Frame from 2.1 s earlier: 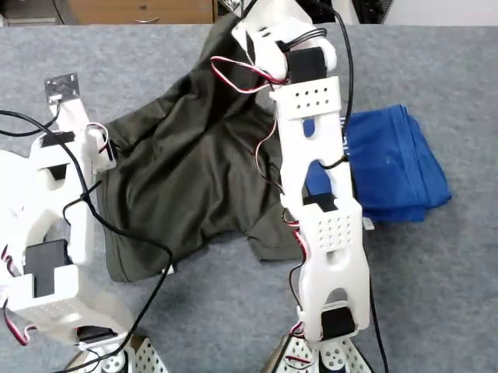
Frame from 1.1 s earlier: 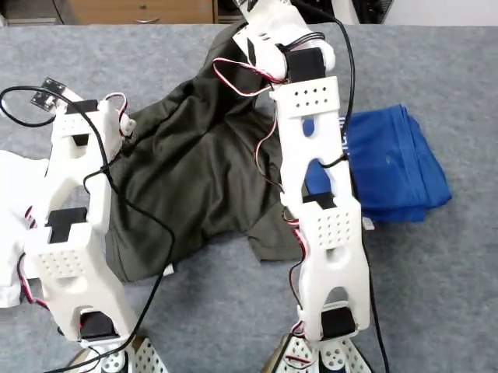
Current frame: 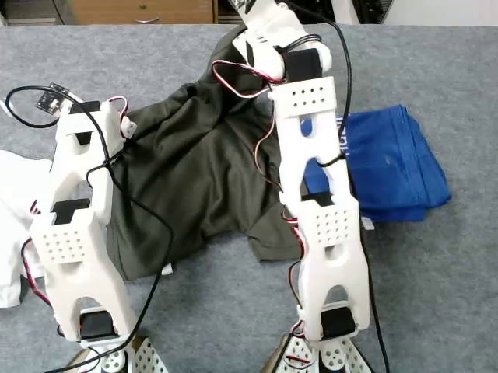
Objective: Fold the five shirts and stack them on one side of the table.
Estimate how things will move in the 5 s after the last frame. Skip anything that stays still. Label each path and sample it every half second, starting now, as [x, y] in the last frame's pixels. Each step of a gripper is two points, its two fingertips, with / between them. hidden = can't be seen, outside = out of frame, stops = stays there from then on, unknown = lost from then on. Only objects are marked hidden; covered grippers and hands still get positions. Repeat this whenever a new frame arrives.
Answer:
dark olive green t-shirt: [210, 169] [210, 169] [210, 169] [210, 169] [210, 169] [210, 169] [210, 174] [211, 182] [212, 187] [214, 191] [213, 194]
left gripper: [129, 158]/[114, 171] [125, 142]/[107, 157] [125, 142]/[107, 157] [124, 148]/[111, 159] [122, 150]/[113, 156] [115, 145]/[110, 148] [102, 138]/[96, 142] [95, 154]/[90, 157] [106, 183]/[100, 186] [117, 213]/[111, 215] [117, 234]/[111, 234]
right gripper: [246, 46]/[251, 43] [246, 46]/[251, 43] [246, 46]/[251, 43] [246, 46]/[251, 43] [246, 46]/[251, 43] [247, 46]/[253, 42] [248, 63]/[253, 59] [257, 99]/[261, 94] [281, 122]/[285, 116] [305, 145]/[309, 139] [311, 180]/[314, 174]

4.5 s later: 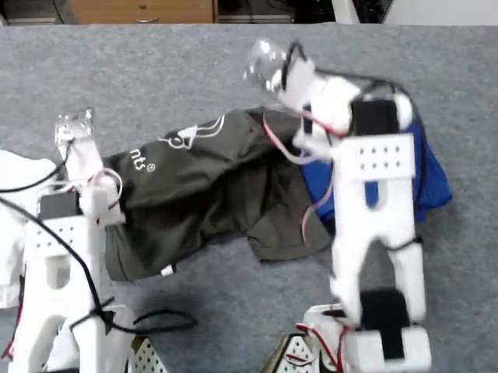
dark olive green t-shirt: [214, 191] [213, 194] [212, 198] [212, 200] [212, 200] [212, 200] [211, 200] [207, 197] [202, 194] stops
left gripper: [117, 213]/[111, 215] [117, 234]/[111, 234] [118, 255]/[112, 254] [120, 269]/[110, 266] [121, 250]/[97, 246] [110, 198]/[88, 204] [129, 199]/[108, 205] [111, 190]/[94, 197] [93, 182]/[79, 189] [108, 223]/[90, 227] [104, 234]/[85, 237]
right gripper: [305, 145]/[309, 139] [311, 180]/[314, 174] [316, 216]/[319, 210] [322, 246]/[325, 237] [322, 246]/[329, 226] [300, 199]/[310, 180] [263, 151]/[274, 134] [265, 134]/[274, 121] [267, 118]/[275, 107] [255, 154]/[265, 141] [260, 189]/[268, 173]

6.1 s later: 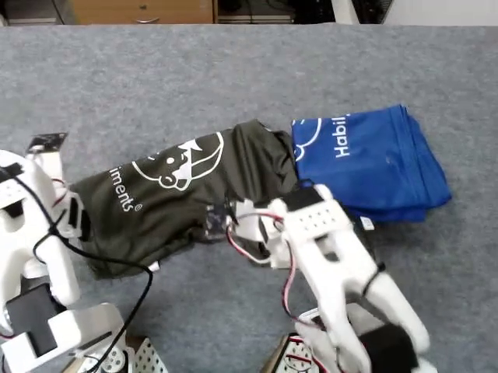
dark olive green t-shirt: [198, 199] [198, 199] [195, 198] [182, 196] [174, 195] stops
left gripper: [84, 242]/[65, 242] [80, 254]/[62, 255] [79, 258]/[62, 261] [82, 259]/[65, 262] [82, 260]/[65, 263] [82, 260]/[65, 263] [82, 260]/[65, 263] [92, 240]/[73, 248] [94, 225]/[73, 239] [95, 223]/[74, 238] [89, 228]/[77, 238]
right gripper: [282, 263]/[282, 242] [290, 261]/[289, 248] [286, 246]/[285, 239] [277, 203]/[276, 197] [256, 167]/[255, 161] [249, 154]/[247, 148] [251, 152]/[248, 135] [284, 171]/[283, 151] [298, 183]/[298, 163] [300, 185]/[300, 165] [302, 183]/[303, 162]

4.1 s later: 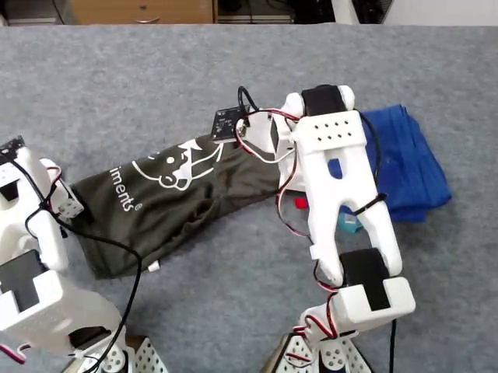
dark olive green t-shirt: [171, 195] [171, 195] [170, 197] [160, 201] [133, 205] [119, 206] [138, 203] [160, 197] [171, 195] stops
left gripper: [93, 222]/[73, 237] [95, 223]/[75, 239] [88, 229]/[77, 238] [67, 225]/[61, 229] [40, 213]/[35, 218] outside [71, 186]/[65, 189] [155, 169]/[149, 168] [201, 154]/[188, 153] [181, 142]/[158, 146] [33, 138]/[12, 151]
right gripper: [300, 185]/[300, 165] [300, 185]/[300, 165] [303, 182]/[304, 162] [308, 181]/[310, 160] [318, 180]/[320, 160] [322, 180]/[325, 160] [313, 175]/[319, 157] [302, 159]/[315, 147] [299, 154]/[314, 144] [290, 154]/[305, 144] [229, 155]/[241, 140]

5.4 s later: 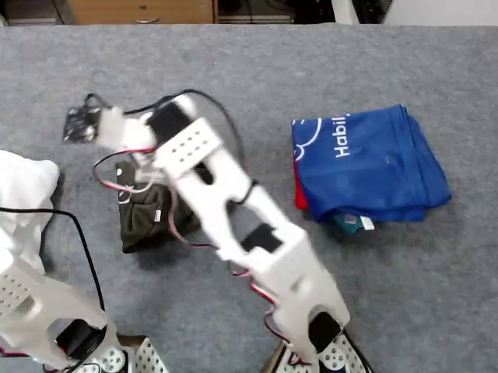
dark olive green t-shirt: [173, 195] [173, 195] [173, 195] [176, 196] [177, 196] [182, 196] [187, 197] stops
left gripper: outside outside outside outside outside outside [92, 187]/[78, 191] [125, 194]/[114, 196] [104, 190]/[93, 193] [134, 177]/[119, 182] [155, 175]/[141, 181]
right gripper: [151, 186]/[154, 168] [140, 200]/[142, 190] [181, 185]/[182, 179] [222, 194]/[224, 188] [225, 190]/[227, 183] [240, 181]/[242, 175] [246, 174]/[248, 168] [241, 173]/[243, 166] [240, 173]/[242, 166] [237, 159]/[246, 148] [239, 141]/[252, 128]

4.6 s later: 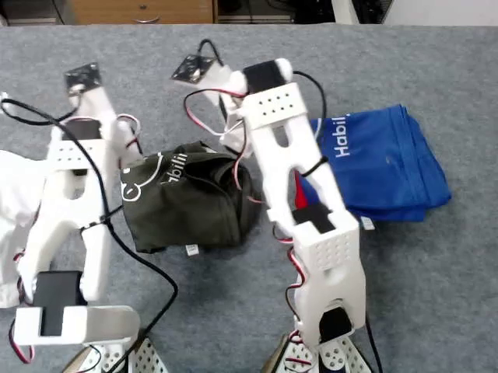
dark olive green t-shirt: [188, 197] [189, 197] [179, 196] [173, 195] [172, 193] [172, 191] [173, 190] [173, 190] [174, 190] [176, 188] [178, 187]
left gripper: [143, 174]/[126, 179] [158, 176]/[145, 182] [129, 166]/[119, 171] [100, 170]/[91, 177] [84, 179]/[75, 187] stops
right gripper: [237, 155]/[247, 143] [240, 137]/[254, 124] [223, 149]/[235, 135] [203, 168]/[210, 157] [200, 169]/[204, 162] [216, 146]/[223, 138] [202, 160]/[210, 147] [193, 184]/[200, 170] [205, 187]/[210, 175] [223, 180]/[228, 170] [241, 172]/[245, 164]

